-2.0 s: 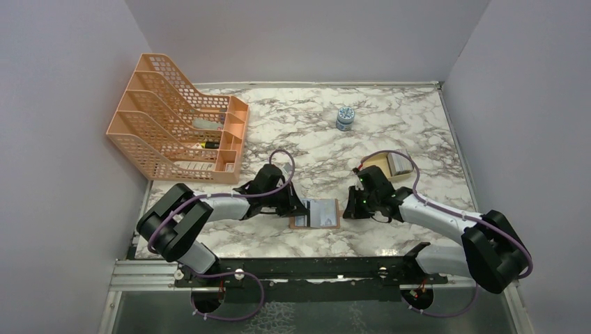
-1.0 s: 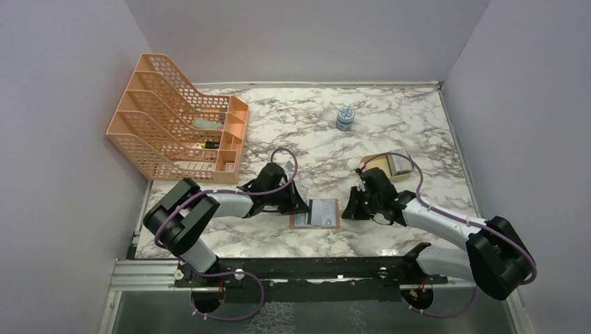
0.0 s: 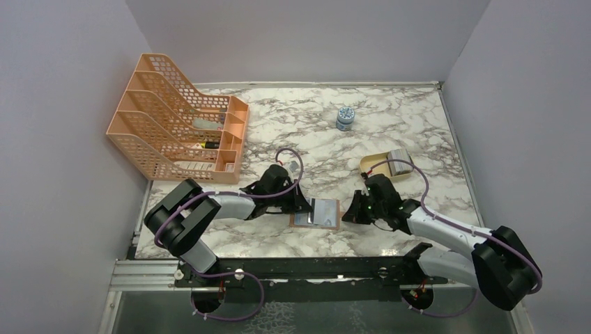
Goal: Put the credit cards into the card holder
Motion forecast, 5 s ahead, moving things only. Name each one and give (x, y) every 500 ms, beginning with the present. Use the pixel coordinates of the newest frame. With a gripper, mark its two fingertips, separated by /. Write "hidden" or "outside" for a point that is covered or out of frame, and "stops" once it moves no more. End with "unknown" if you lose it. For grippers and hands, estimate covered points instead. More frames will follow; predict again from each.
brown leather card holder: (315, 214) (316, 213) (315, 214) (316, 215) (318, 215) (319, 213) (318, 214) (317, 214) (321, 216) (331, 217) (334, 216)
grey card with black stripe: (307, 211) (309, 211) (307, 211) (314, 213) (320, 215) (320, 213) (318, 214) (318, 214) (323, 216) (326, 217) hidden
robot's left gripper: (312, 208)/(312, 208) (314, 208)/(314, 208) (310, 208)/(319, 206) (317, 211)/(324, 210) (323, 213)/(333, 213) (320, 209)/(334, 209) (297, 198)/(315, 196) (291, 207)/(308, 203) (299, 209)/(313, 204) (318, 209)/(329, 207) (330, 211)/(339, 210)

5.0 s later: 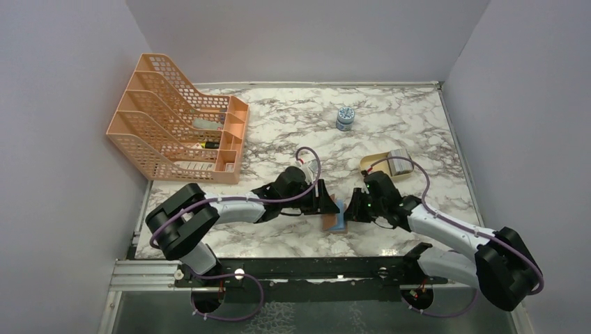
robot's right gripper: (343, 216)/(347, 217) (352, 215)/(356, 216) (348, 212)/(353, 213) (348, 206)/(355, 207) (346, 212)/(355, 214) (344, 211)/(352, 213) (339, 217)/(348, 218) (352, 202)/(358, 204) (344, 210)/(352, 213) (340, 212)/(345, 214) (341, 215)/(344, 215)

